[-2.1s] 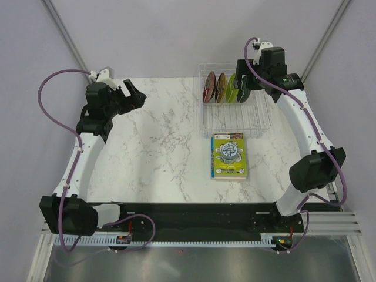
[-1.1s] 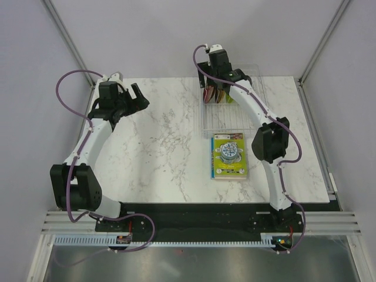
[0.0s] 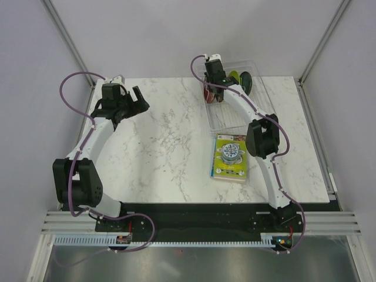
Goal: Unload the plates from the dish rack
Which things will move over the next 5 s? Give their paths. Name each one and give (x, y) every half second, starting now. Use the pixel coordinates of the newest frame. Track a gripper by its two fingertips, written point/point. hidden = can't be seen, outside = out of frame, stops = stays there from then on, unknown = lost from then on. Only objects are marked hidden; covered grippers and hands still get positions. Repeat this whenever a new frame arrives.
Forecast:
red floral plate: (209, 89) hidden (206, 66) (192, 85) (175, 112) (167, 117) (158, 121) (145, 134) (143, 136) (142, 138) (142, 139)
robot's left gripper: (131, 112)/(148, 105) (131, 113)/(148, 107) (137, 111)/(153, 105) (153, 112)/(163, 108) (155, 116)/(163, 111) (158, 112)/(158, 112) (141, 117)/(141, 117) (133, 135)/(133, 135) (131, 135)/(132, 134) (126, 143)/(131, 137) (117, 140)/(124, 133)
robot's right gripper: (216, 86)/(216, 86) (211, 82)/(211, 82) (219, 67)/(219, 67) (197, 105)/(197, 105) (186, 115)/(186, 115) (181, 117)/(181, 117) (183, 106)/(191, 109) (218, 70)/(230, 72) (220, 84)/(232, 84) (223, 81)/(233, 80) (229, 84)/(229, 83)

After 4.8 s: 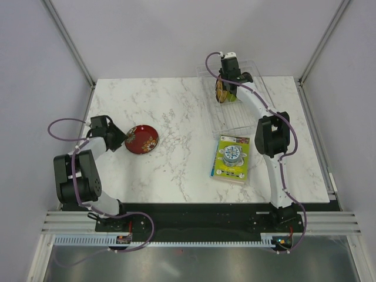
yellow patterned plate: (222, 88) (222, 86) hidden (196, 89) (176, 117) (169, 118) (149, 126) (141, 133) (143, 137) stops
robot's left gripper: (120, 144)/(127, 137) (116, 136)/(122, 128) (118, 132)/(126, 125) (133, 119)/(140, 114) (148, 118)/(154, 114) (156, 116)/(156, 116) (135, 127)/(135, 127) (130, 136)/(130, 136) (125, 149)/(137, 139) (121, 130)/(134, 121) (123, 121)/(136, 112)
robot's right gripper: (228, 85)/(232, 84) (228, 82)/(229, 82) (230, 77)/(231, 77) (213, 79)/(214, 79) (185, 113)/(186, 113) (178, 115)/(179, 116) (203, 101)/(215, 103) (220, 99)/(232, 100) (225, 95)/(239, 96) (233, 83)/(245, 83) (235, 86)/(244, 84)

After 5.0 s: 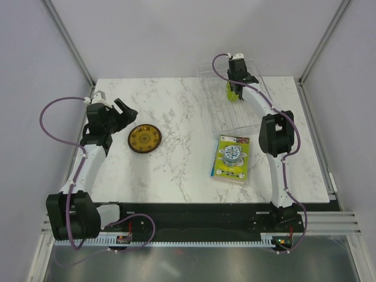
lime green plate: (234, 86) (233, 86) hidden (217, 79) (182, 111) (169, 118) (156, 122) (145, 129) (145, 137) stops
robot's left gripper: (123, 120)/(136, 112) (124, 120)/(137, 112) (124, 119)/(137, 111) (136, 119)/(146, 112) (153, 117)/(162, 112) (157, 120)/(162, 117) (152, 121)/(152, 121) (134, 132)/(134, 132) (131, 143)/(140, 135) (127, 144)/(140, 133) (121, 129)/(135, 119)
robot's right gripper: (237, 86)/(243, 85) (241, 84)/(241, 84) (243, 79)/(243, 79) (229, 76)/(229, 76) (195, 111)/(195, 111) (181, 118)/(181, 118) (179, 121)/(189, 123) (206, 109)/(217, 111) (211, 110)/(223, 112) (228, 94)/(242, 95) (243, 83)/(255, 83)

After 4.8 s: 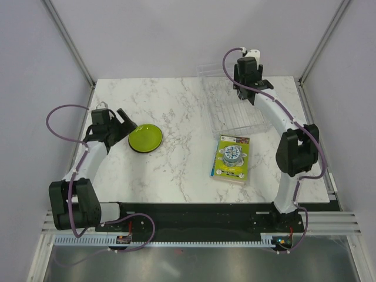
dark teal plate: (245, 86) (245, 86) (244, 86) (244, 86) hidden (232, 73) (203, 104) (180, 119) (173, 124) (156, 126) (148, 132)
robot's left gripper: (122, 136)/(136, 125) (124, 124)/(138, 115) (125, 124)/(139, 116) (126, 124)/(139, 116) (126, 124)/(140, 116) (132, 121)/(145, 114) (153, 121)/(163, 116) (159, 128)/(168, 123) (163, 122)/(164, 122) (148, 123)/(148, 123) (139, 132)/(140, 131)
robot's right gripper: (241, 82)/(254, 83) (248, 80)/(259, 80) (250, 83)/(254, 82) (251, 81)/(252, 81) (252, 77)/(252, 77) (251, 69)/(252, 69) (207, 101)/(208, 101) (189, 115)/(190, 115) (183, 123)/(184, 123) (177, 117)/(187, 119) (192, 107)/(204, 107)

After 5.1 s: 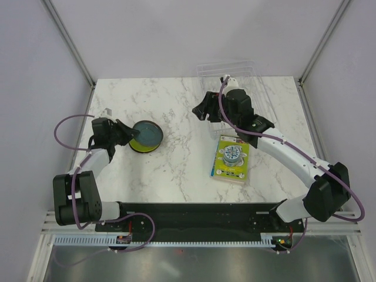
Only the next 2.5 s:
robot's left gripper: (137, 132)/(138, 132) (136, 136)/(136, 136) (131, 140)/(140, 132) (127, 141)/(138, 131) (123, 133)/(137, 124) (123, 108)/(143, 107)
robot's right gripper: (194, 110)/(206, 110) (196, 115)/(209, 115) (198, 118)/(210, 118) (200, 118)/(213, 117) (215, 117)/(233, 116) (253, 123)/(276, 124)

